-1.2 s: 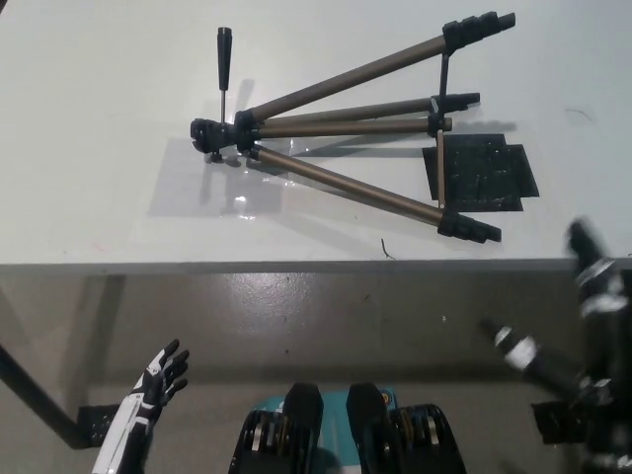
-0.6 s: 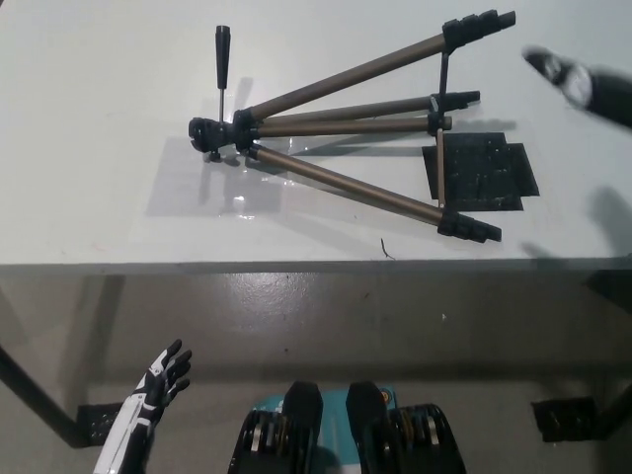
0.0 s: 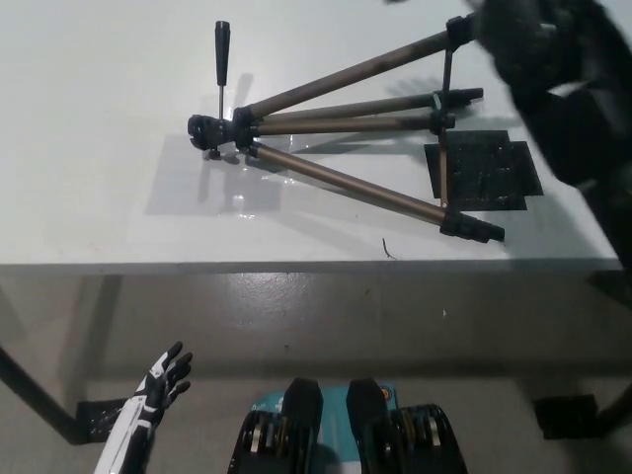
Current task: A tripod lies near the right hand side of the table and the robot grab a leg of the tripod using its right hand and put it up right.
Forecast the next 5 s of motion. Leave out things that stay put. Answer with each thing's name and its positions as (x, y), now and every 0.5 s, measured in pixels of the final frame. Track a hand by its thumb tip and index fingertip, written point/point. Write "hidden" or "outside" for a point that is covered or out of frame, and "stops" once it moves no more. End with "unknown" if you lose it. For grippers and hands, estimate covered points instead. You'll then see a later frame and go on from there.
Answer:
bronze and black tripod: (355, 123) (355, 123) (355, 123) (363, 123) (369, 121) (379, 82) (392, 23) (369, 40) (359, 66) (359, 71) (359, 71)
left robot hand: (151, 374)/(181, 343) (154, 374)/(184, 343) (156, 374)/(186, 343) (156, 375)/(187, 343) (157, 375)/(187, 344) (162, 377)/(193, 347) (171, 381)/(203, 350) (173, 387)/(204, 357) (173, 394)/(204, 364) (172, 405)/(203, 374) (171, 418)/(201, 387)
right robot hand: (386, 0)/(454, 0) (334, 66)/(325, 0) (383, 104)/(350, 34) (407, 102)/(385, 64) (404, 85)/(395, 64) (432, 50)/(430, 36) (477, 3)/(484, 0) (440, 46)/(460, 31) (414, 98)/(437, 68) (401, 117)/(438, 68) (380, 125)/(443, 50)

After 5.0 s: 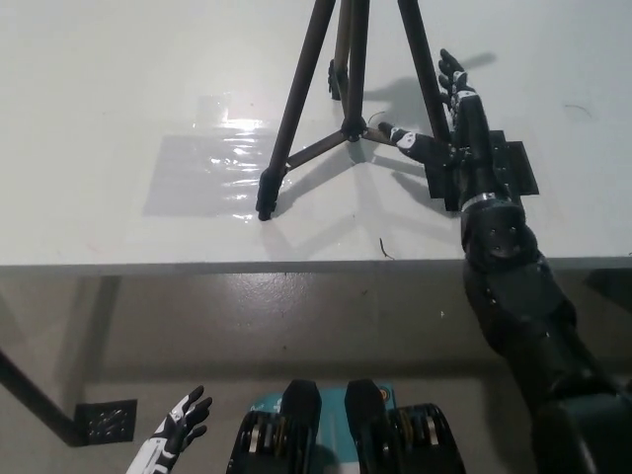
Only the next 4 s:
left robot hand: (171, 418)/(201, 387) (171, 418)/(202, 387) (171, 418)/(202, 388) (173, 420)/(203, 390) (176, 407)/(206, 376) (180, 381)/(210, 350) (181, 373)/(211, 343) (182, 367)/(212, 339) (182, 367)/(212, 339)
right robot hand: (380, 125)/(443, 50) (448, 110)/(527, 23) (489, 218)/(580, 111) (462, 378)/(532, 267) (431, 445)/(480, 343) (436, 415)/(489, 317) (433, 409)/(485, 311) (430, 409)/(479, 310) (428, 410)/(474, 312)

